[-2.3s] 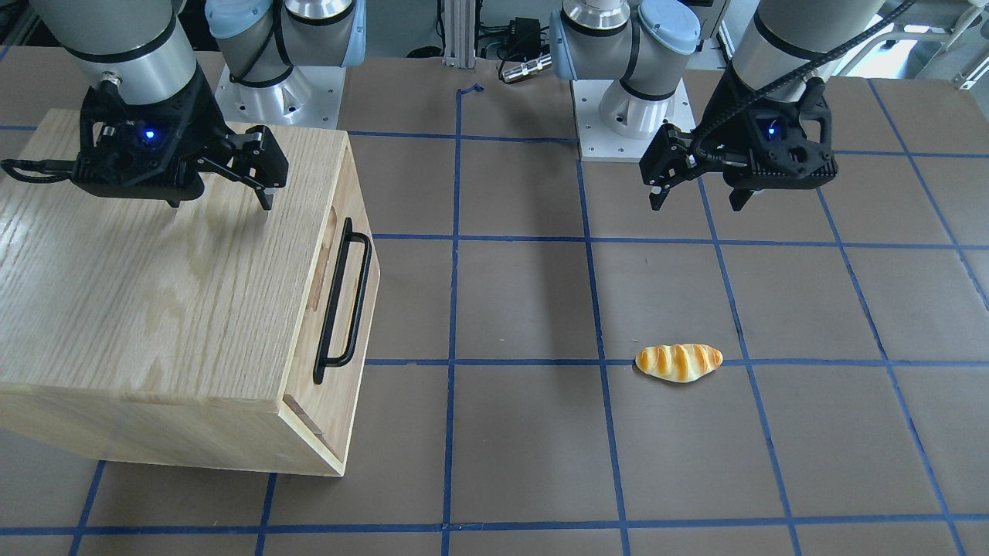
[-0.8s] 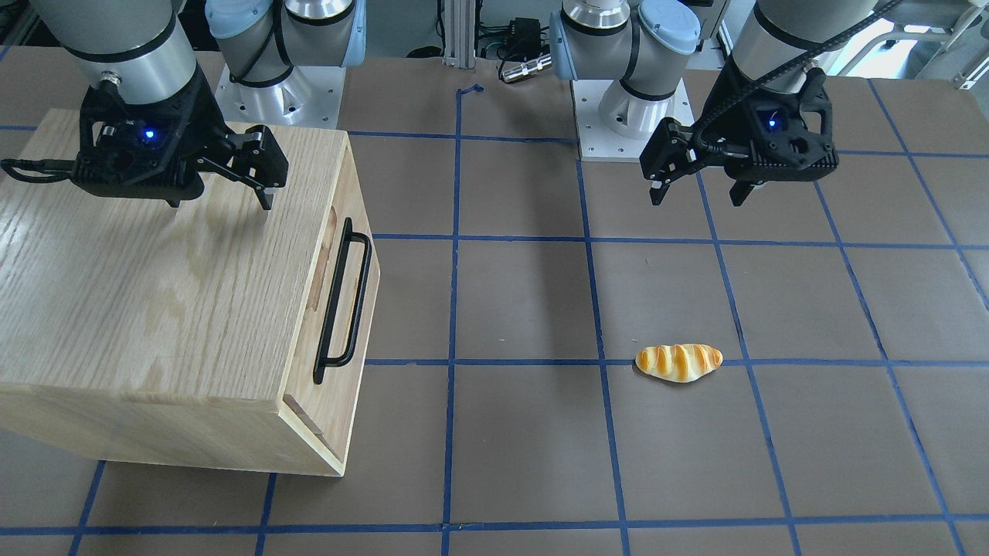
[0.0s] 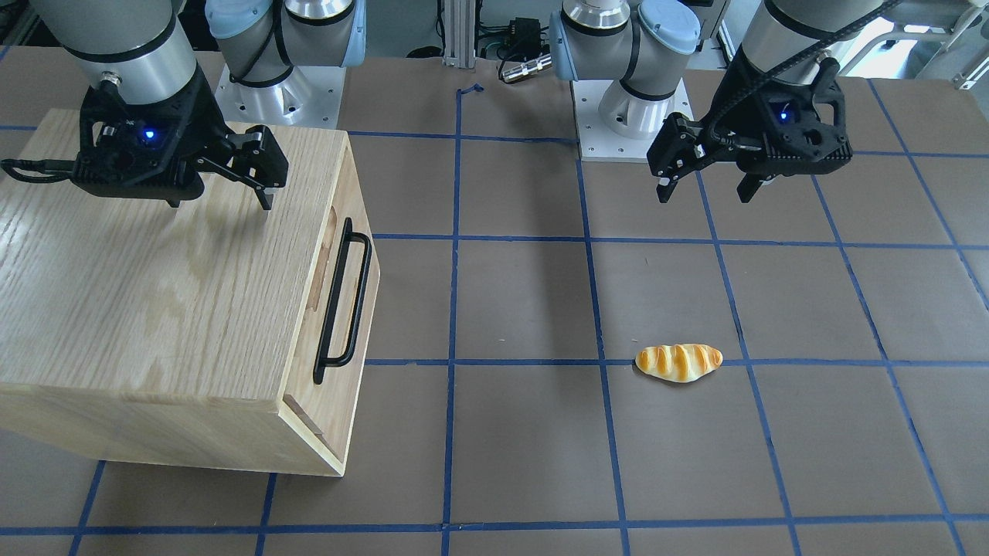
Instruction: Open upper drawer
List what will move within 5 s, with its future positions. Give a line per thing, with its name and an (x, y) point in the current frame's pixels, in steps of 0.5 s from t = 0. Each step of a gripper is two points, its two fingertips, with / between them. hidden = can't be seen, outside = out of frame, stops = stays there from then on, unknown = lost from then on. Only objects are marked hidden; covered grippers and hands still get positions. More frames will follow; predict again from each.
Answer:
robot's left gripper: (742, 189)/(665, 192) (739, 187)/(663, 190) (739, 187)/(663, 190) (745, 191)/(669, 195) (747, 201)/(672, 209) (696, 222)/(622, 230) (593, 257)/(520, 261) (509, 275)/(438, 273) (470, 281)/(401, 277) (444, 288)/(375, 279) (433, 285)/(364, 275)

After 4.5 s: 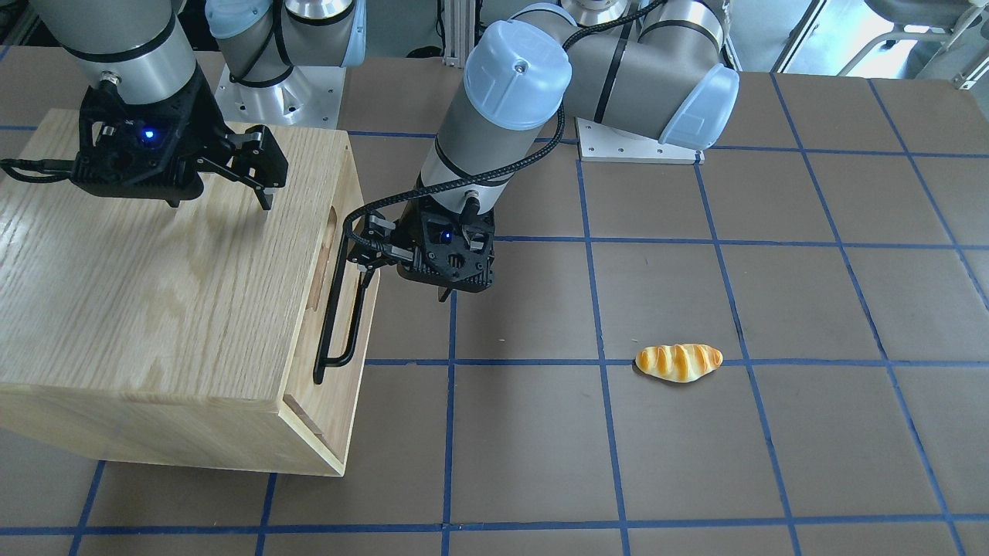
wooden upper drawer with black handle: (204, 297) (204, 297) (204, 297) (204, 297) (206, 297) (210, 297) (217, 297) (224, 297) (234, 297) (250, 297) (266, 298)
robot's left gripper: (443, 288)/(375, 279) (433, 285)/(364, 275) (432, 287)/(363, 276) (432, 293)/(364, 283) (432, 296)/(365, 286) (435, 297)/(367, 288) (442, 300)/(374, 291) (450, 304)/(381, 296) (463, 309)/(394, 301) (479, 312)/(410, 306) (497, 316)/(428, 311)

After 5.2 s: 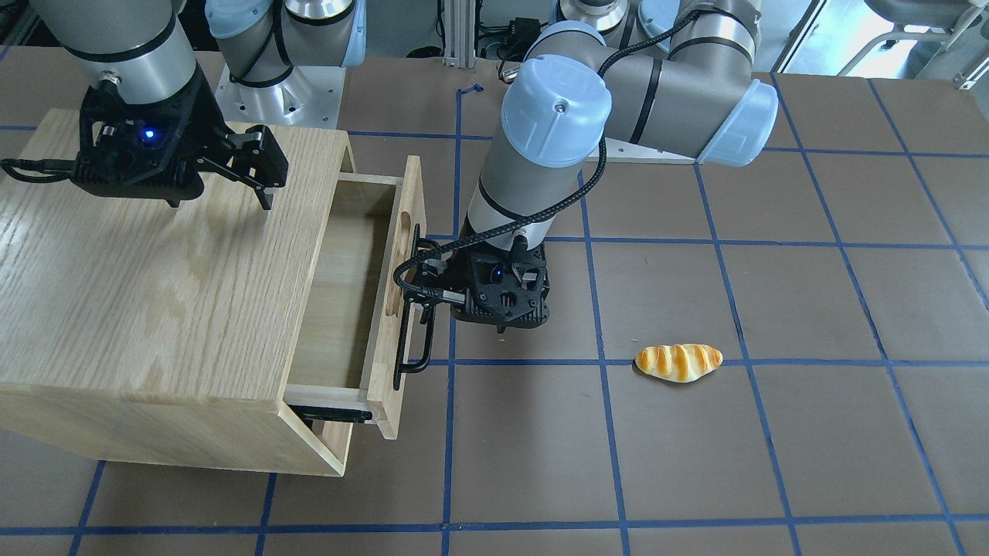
wooden upper drawer with black handle: (272, 298) (285, 299) (297, 299) (311, 300) (325, 301) (338, 302) (351, 302) (362, 303) (366, 303) stops
robot's left gripper: (501, 318)/(433, 313) (513, 320)/(444, 313) (525, 325)/(456, 318) (537, 330)/(468, 322) (550, 333)/(481, 323) (568, 336)/(499, 327) (583, 340)/(513, 331) (589, 339)/(520, 329) (613, 310)/(541, 303) (665, 274)/(586, 272) (746, 254)/(669, 263)

